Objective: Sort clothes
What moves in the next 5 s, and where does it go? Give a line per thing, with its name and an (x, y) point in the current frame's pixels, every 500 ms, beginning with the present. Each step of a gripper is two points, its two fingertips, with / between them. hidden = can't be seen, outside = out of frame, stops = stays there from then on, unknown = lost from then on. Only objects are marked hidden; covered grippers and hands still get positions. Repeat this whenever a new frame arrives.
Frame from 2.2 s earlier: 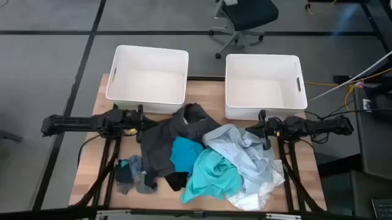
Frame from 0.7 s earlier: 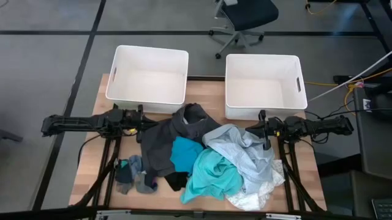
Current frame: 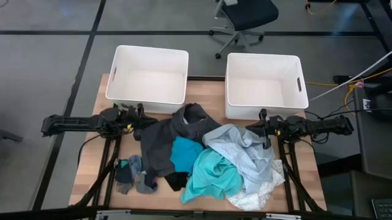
small teal blue cloth: (186, 155) (186, 155) (186, 155) (186, 155) (186, 155) (186, 155) (186, 156) (187, 157) (188, 149) (179, 110) (160, 79)
robot's left gripper: (158, 121)/(158, 121) (155, 124)/(155, 124) (172, 135)/(172, 135) (192, 148)/(192, 149) (192, 138)/(191, 146) (191, 140)/(190, 150) (193, 145)/(193, 154) (191, 152)/(191, 153) (190, 146)/(190, 147) (179, 108)/(179, 109) (150, 63)/(151, 64)

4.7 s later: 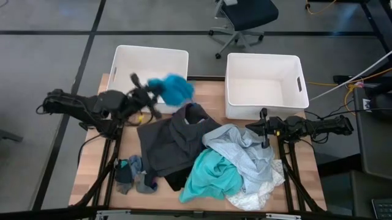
small teal blue cloth: (173, 89) (151, 71) (152, 85) (157, 92) stops
turquoise shirt: (213, 176) (213, 176) (213, 176) (213, 176) (213, 176) (213, 176) (212, 176) (212, 176) (212, 175) (213, 173) (207, 163)
robot's left gripper: (166, 82)/(166, 83) (147, 67)/(147, 67) (150, 77)/(151, 79) (149, 78)/(155, 83) (171, 82)/(175, 88) (192, 119)/(193, 128) (201, 156)/(201, 165) (202, 167)/(202, 176) (204, 159)/(205, 166) (210, 155)/(210, 156) (211, 147)/(211, 147)

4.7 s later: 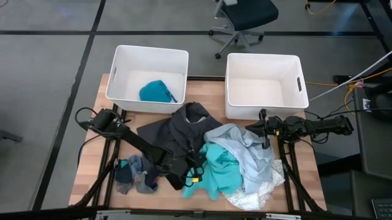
turquoise shirt: (214, 172) (202, 156) (190, 141) (173, 114) (150, 80) (145, 71) (155, 78) (156, 82) stops
robot's left gripper: (212, 155)/(212, 155) (207, 140)/(207, 140) (193, 118)/(194, 119) (165, 78)/(166, 79) (122, 36)/(123, 36) (138, 29)/(138, 29) (140, 53)/(141, 53) (149, 71)/(152, 72) (151, 77)/(157, 80) (159, 70)/(164, 73) (174, 78)/(176, 83)

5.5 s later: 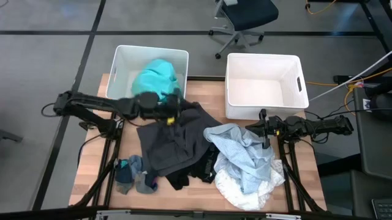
light blue shirt: (244, 155) (244, 155) (244, 155) (243, 155) (242, 154) (243, 155) (243, 156) (244, 157) (239, 153) (227, 143) (211, 124)
robot's left gripper: (200, 108)/(201, 117) (223, 136)/(223, 146) (235, 148)/(234, 157) (233, 145)/(233, 153) (229, 143)/(229, 149) (228, 145)/(228, 145) (231, 149)/(231, 149) (233, 148)/(233, 149) (229, 133)/(229, 134) (218, 111)/(218, 112) (200, 79)/(200, 80)

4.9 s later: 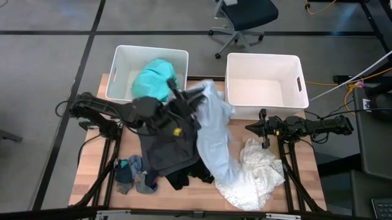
light blue shirt: (215, 130) (193, 102) (167, 72) (152, 64) (157, 68) (162, 74) (162, 78) (160, 79) (158, 80) stops
robot's left gripper: (205, 87)/(205, 88) (171, 45)/(172, 46) (127, 6)/(128, 6) outside outside (148, 32)/(148, 33) (162, 63)/(163, 63) (165, 82)/(165, 82) (162, 94)/(162, 95) (162, 95)/(162, 95) (159, 88)/(162, 92)
robot's right gripper: (245, 127)/(245, 127) (246, 127)/(246, 127) (246, 126)/(246, 126) (246, 124)/(246, 124) (246, 120)/(246, 119) stops

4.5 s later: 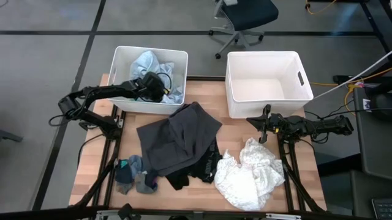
robot's left gripper: (162, 95)/(162, 95) (159, 88)/(162, 92) (162, 72)/(165, 77) (177, 102)/(177, 108) (181, 124)/(181, 131) (182, 140)/(181, 147) (185, 146)/(184, 153) stops
robot's right gripper: (246, 119)/(246, 119) (246, 119)/(246, 119) (247, 119)/(247, 118) (246, 124)/(246, 124) (249, 126)/(249, 126) (241, 132)/(241, 131) (237, 155)/(237, 154) (241, 163)/(241, 162) (245, 172)/(244, 161) (245, 174)/(246, 159) (249, 168)/(252, 155)

